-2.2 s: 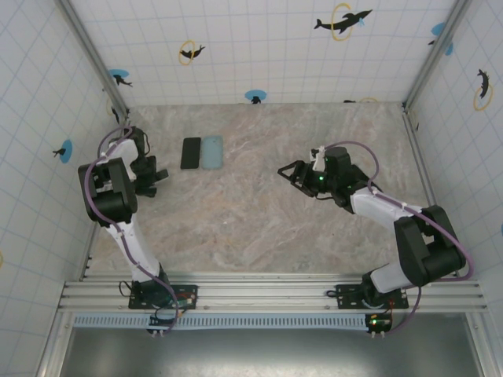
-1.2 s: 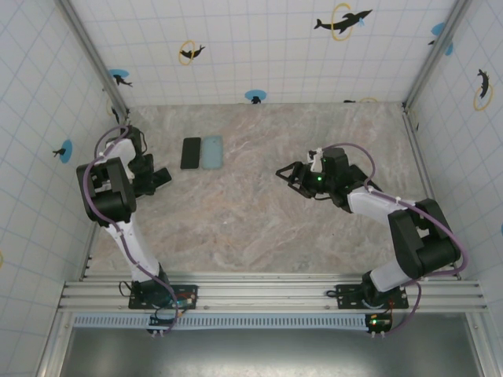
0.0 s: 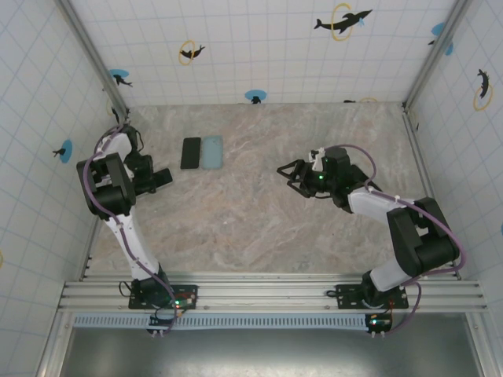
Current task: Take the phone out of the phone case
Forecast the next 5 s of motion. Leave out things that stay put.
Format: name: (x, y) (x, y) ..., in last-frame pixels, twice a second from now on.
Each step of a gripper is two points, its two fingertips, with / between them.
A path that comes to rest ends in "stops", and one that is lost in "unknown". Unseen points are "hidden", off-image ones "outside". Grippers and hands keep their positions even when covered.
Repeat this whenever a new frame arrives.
black phone in clear case: (155, 181) (152, 169) (174, 164) (189, 164) (204, 164) (219, 164) (229, 164) (245, 164) (251, 168) (254, 172) (254, 175)
left gripper: (149, 180)/(150, 186) (147, 168)/(149, 174) (170, 163)/(171, 168) (185, 162)/(185, 168) (200, 162)/(200, 168) (215, 161)/(215, 168) (207, 147)/(200, 169) (218, 133)/(209, 154) (231, 140)/(222, 158) (243, 153)/(234, 168) (251, 161)/(243, 173)
right gripper: (277, 169)/(278, 173) (270, 172)/(270, 176) (242, 163)/(243, 167) (239, 161)/(240, 165) (236, 158)/(237, 163) (233, 156)/(233, 161) (244, 155)/(244, 160) (260, 153)/(261, 159) (263, 155)/(265, 160) (262, 158)/(265, 163) (260, 159)/(264, 164)

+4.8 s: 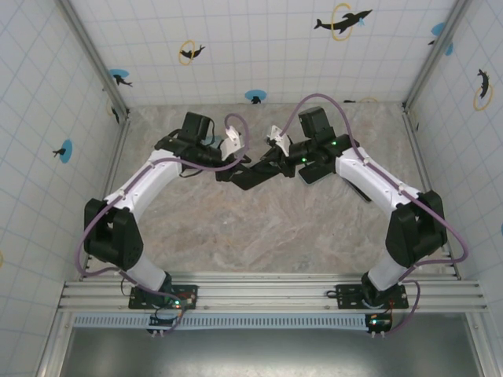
black phone in clear case: (255, 174) (251, 176) (250, 178) (249, 178) (255, 164) (259, 144) (263, 137) (266, 134) (268, 131) stops
left gripper: (251, 160)/(241, 174) (251, 163)/(245, 172) (249, 166)/(247, 171) (248, 167)/(247, 171) (254, 154)/(252, 159) (254, 138)/(252, 142) (256, 131)/(254, 135) (259, 128)/(257, 132) (262, 125)/(260, 129) stops
right gripper: (261, 159)/(266, 164) (258, 159)/(263, 165) (256, 159)/(261, 167) (250, 157)/(254, 168) (277, 153)/(277, 159) (284, 158)/(283, 161) (279, 158)/(278, 161) (273, 156)/(272, 160) (268, 155)/(267, 158) (270, 152)/(268, 156) (272, 152)/(270, 156)

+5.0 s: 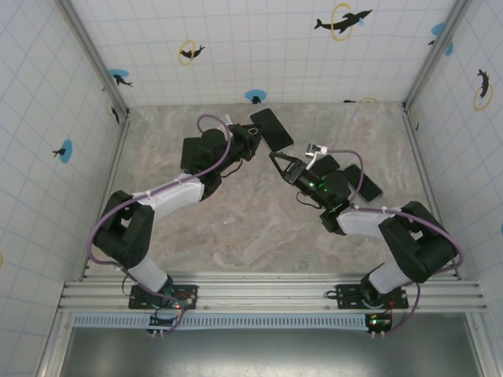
black phone in clear case: (272, 130) (280, 120) (278, 121) (277, 121) (276, 122) (277, 121) (279, 116) (278, 116) (277, 119) (276, 120) (274, 121)
left gripper: (264, 125)/(263, 129) (273, 114)/(270, 119) (272, 115)/(269, 119) (270, 115)/(268, 120) (270, 116)/(267, 120) (270, 115)/(268, 120) (272, 109)/(270, 114) stops
right gripper: (272, 152)/(270, 156) (277, 163)/(275, 167) (276, 156)/(274, 160) (276, 149)/(273, 153) (276, 146)/(273, 149) (277, 147)/(274, 150) (280, 151)/(276, 154) (281, 146)/(276, 149) (282, 138)/(279, 141) stops

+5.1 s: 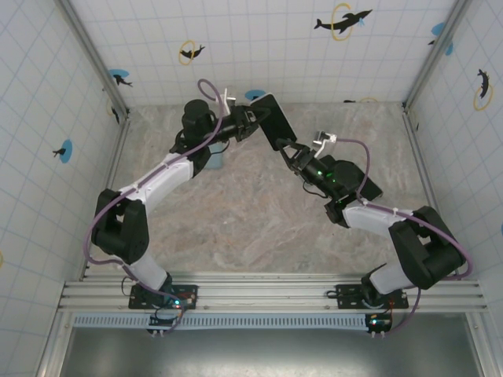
black phone in clear case: (273, 122) (272, 122) (270, 122) (268, 117) (267, 114) (266, 112) (268, 112) (274, 122) (270, 136) (268, 146) (268, 148)
left gripper: (270, 111)/(267, 115) (268, 111)/(265, 116) (265, 111)/(263, 115) (262, 106)/(260, 111) (260, 104)/(258, 109) (259, 102)/(257, 107) (261, 104)/(259, 109) (269, 110)/(266, 114) (268, 124)/(266, 128) (268, 135)/(266, 138) (268, 137)/(266, 140)
right gripper: (281, 139)/(277, 142) (280, 139)/(277, 143) (279, 140)/(276, 143) (274, 141)/(272, 144) (274, 138)/(272, 142) (274, 136)/(271, 139) (275, 137)/(270, 139) (288, 144)/(284, 148) (288, 156)/(282, 165) (285, 165)/(279, 174) (282, 171)/(277, 178)

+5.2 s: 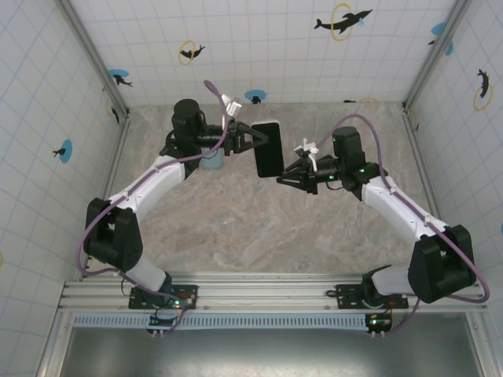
black phone in clear case: (268, 148) (267, 148) (265, 150) (264, 148) (264, 147) (273, 164) (266, 152) stops
left gripper: (268, 137)/(266, 141) (268, 137)/(266, 141) (266, 139)/(264, 142) (266, 138)/(265, 141) (266, 137)/(265, 140) (277, 151)/(274, 154) (268, 139)/(266, 142) stops
right gripper: (281, 173)/(277, 180) (280, 173)/(276, 179) (277, 174)/(273, 180) (277, 172)/(272, 178) (277, 170)/(272, 176) (284, 153)/(282, 161) (285, 158)/(281, 172) (282, 170)/(277, 184) (280, 173)/(274, 183) (277, 174)/(271, 182) (275, 173)/(271, 180)

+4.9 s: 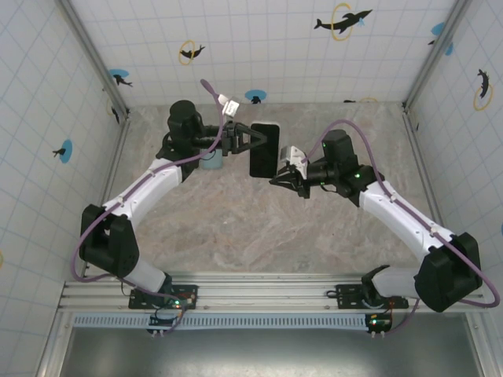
black phone in clear case: (264, 150) (263, 148) (266, 156) (266, 142) (266, 143) (265, 142) (265, 144) (263, 143) (263, 139) (265, 137) (266, 135)
left gripper: (267, 137)/(266, 141) (265, 134)/(263, 137) (269, 142)/(267, 145) (269, 130)/(266, 133) (269, 130)/(267, 133) (268, 129)/(266, 132) (267, 131)/(265, 134) (266, 132)/(264, 135) (266, 127)/(263, 131) (268, 123)/(265, 127) (269, 120)/(266, 125)
right gripper: (275, 175)/(270, 182) (277, 164)/(276, 171) (284, 145)/(282, 152) (281, 164)/(274, 182) (275, 171)/(269, 178) (275, 169)/(268, 177) (274, 169)/(267, 177) (272, 169)/(265, 175) (275, 159)/(269, 166) (285, 143)/(280, 151) (292, 133)/(287, 142)

